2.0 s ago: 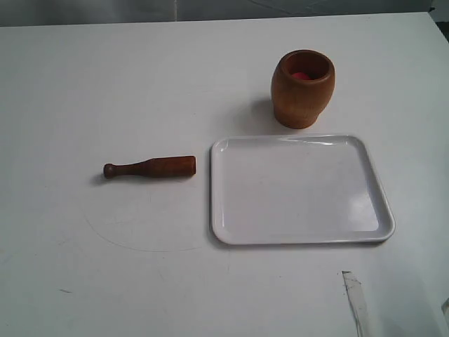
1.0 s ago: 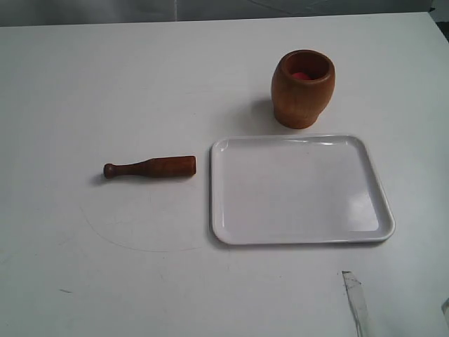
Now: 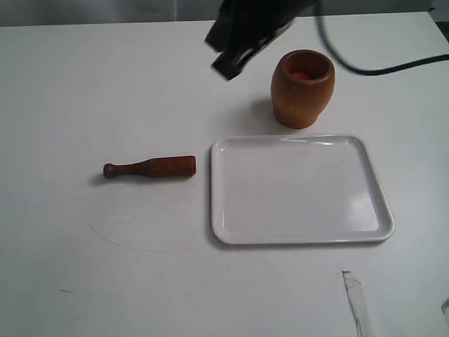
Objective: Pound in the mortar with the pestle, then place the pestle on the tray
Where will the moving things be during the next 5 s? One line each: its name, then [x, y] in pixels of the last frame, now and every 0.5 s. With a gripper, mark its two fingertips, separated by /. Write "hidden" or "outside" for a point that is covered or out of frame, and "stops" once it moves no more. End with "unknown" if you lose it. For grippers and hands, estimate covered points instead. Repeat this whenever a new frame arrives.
brown wooden pestle: [152, 168] [152, 168] [152, 168] [152, 170] [155, 82] [235, 24] [304, 23] [318, 40] [312, 45] [310, 47] [308, 49]
robot's right gripper: [219, 36]/[219, 36] [138, 148]/[140, 142] [119, 183]/[123, 148] [123, 188]/[129, 158] [139, 129]/[143, 116] outside outside outside [308, 23]/[321, 22] outside [301, 25]/[315, 22]

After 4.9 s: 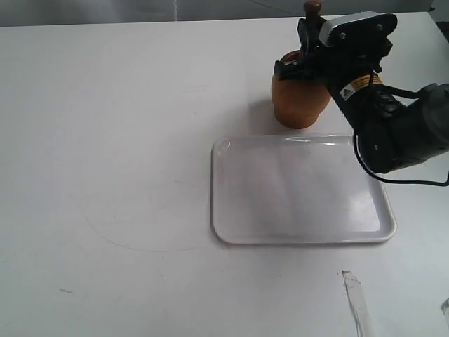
brown wooden pestle: [309, 49] [308, 48] [307, 46] [306, 45] hidden [308, 42] [320, 51] [313, 121] [312, 151] [313, 175] [315, 172]
robot's right gripper: [301, 25]/[314, 22] outside outside outside outside [290, 23]/[303, 19] outside [280, 106]/[290, 97] [279, 163]/[289, 155] [276, 97]/[298, 82] outside

